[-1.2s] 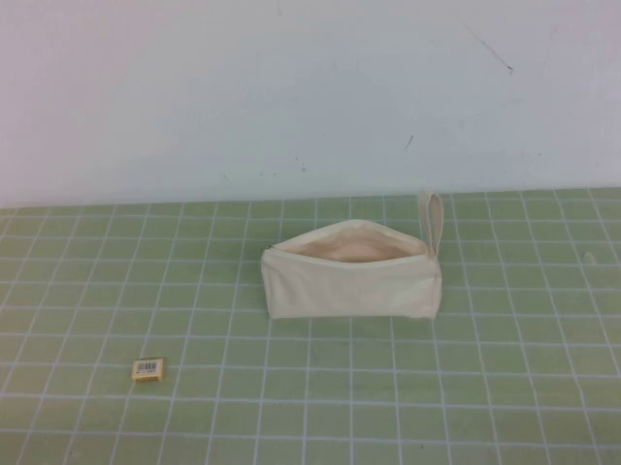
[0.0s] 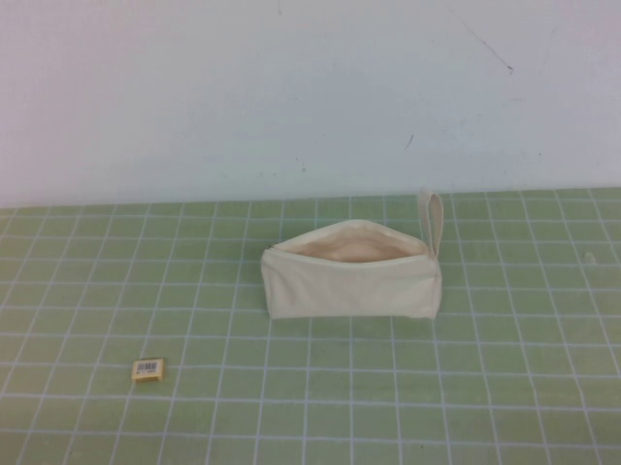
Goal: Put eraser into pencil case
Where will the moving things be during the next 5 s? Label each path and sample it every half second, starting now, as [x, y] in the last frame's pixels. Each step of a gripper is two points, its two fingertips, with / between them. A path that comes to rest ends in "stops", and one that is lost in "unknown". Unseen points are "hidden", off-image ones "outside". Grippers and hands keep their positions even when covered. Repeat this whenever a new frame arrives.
small yellow eraser: [148, 370] [148, 370] [148, 370] [148, 370] [148, 370] [148, 370] [148, 370] [148, 370] [148, 370] [161, 341] [191, 270]
robot's left gripper: outside outside outside [31, 303]/[31, 303] [143, 330]/[143, 330] [147, 354]/[178, 353] [146, 374]/[186, 373] [144, 354]/[185, 352] [142, 365]/[181, 358] [149, 371]/[175, 367] [191, 275]/[216, 271]

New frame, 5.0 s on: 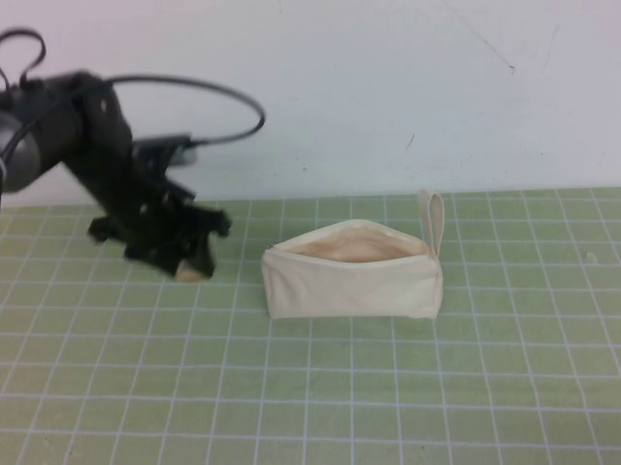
robot's left gripper: [191, 275]/[216, 271] [339, 194]/[364, 196] [335, 220]/[377, 225] [345, 175]/[351, 176] outside outside outside outside outside outside outside

